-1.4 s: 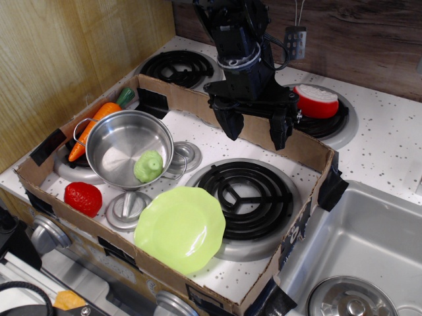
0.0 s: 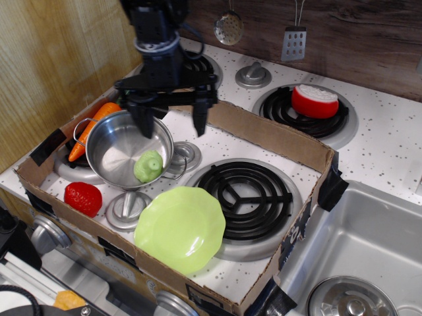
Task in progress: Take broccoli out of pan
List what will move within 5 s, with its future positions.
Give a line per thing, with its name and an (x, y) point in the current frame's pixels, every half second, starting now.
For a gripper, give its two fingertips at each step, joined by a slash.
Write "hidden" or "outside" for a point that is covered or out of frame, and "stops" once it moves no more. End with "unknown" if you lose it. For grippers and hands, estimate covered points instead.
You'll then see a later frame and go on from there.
green toy broccoli: (148, 167) (148, 167) (148, 167) (148, 167) (144, 170) (142, 171) (142, 171) (134, 137) (142, 94) (158, 76) (163, 93)
small steel pan: (129, 149) (129, 149) (129, 149) (129, 150) (130, 150) (133, 151) (137, 150) stops
black robot gripper: (148, 138)/(200, 134) (135, 147)/(186, 145) (121, 157)/(171, 156) (119, 165)/(167, 165) (117, 169)/(163, 172) (119, 175)/(161, 178) (125, 180)/(159, 182) (116, 144)/(151, 146) (124, 99)/(159, 104) (141, 82)/(175, 87) (145, 96)/(177, 100)

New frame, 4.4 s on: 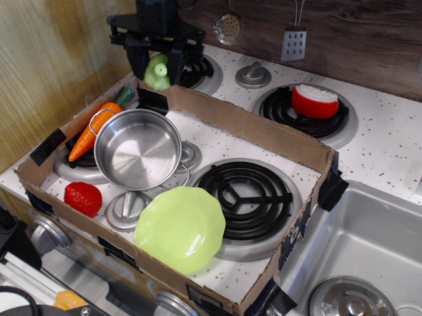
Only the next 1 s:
green toy broccoli: (157, 72) (162, 90) (166, 107)
black robot gripper: (140, 79)/(174, 84) (144, 93)/(177, 97) (148, 107)/(180, 110)

